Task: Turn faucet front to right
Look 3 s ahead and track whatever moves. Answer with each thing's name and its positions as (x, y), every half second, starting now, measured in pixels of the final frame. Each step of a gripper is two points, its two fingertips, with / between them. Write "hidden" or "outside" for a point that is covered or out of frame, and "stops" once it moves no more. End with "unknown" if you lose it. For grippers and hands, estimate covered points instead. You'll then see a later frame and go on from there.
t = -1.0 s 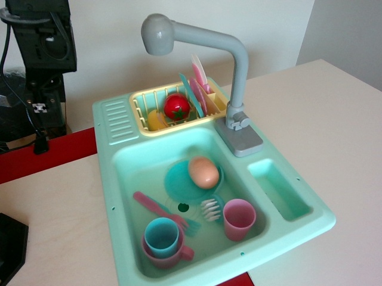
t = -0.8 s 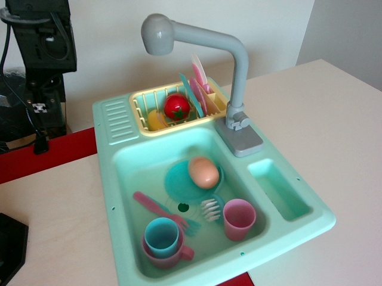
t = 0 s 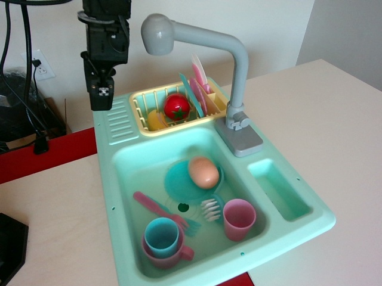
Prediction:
grey toy faucet: (210, 52) (215, 60) (222, 73) (229, 69) stops
black robot gripper: (101, 109)/(103, 99) (124, 124)/(125, 114) (141, 149)/(142, 137) (128, 174)/(130, 162) (92, 134)/(95, 123) (53, 136)/(57, 125) (13, 137)/(19, 126)

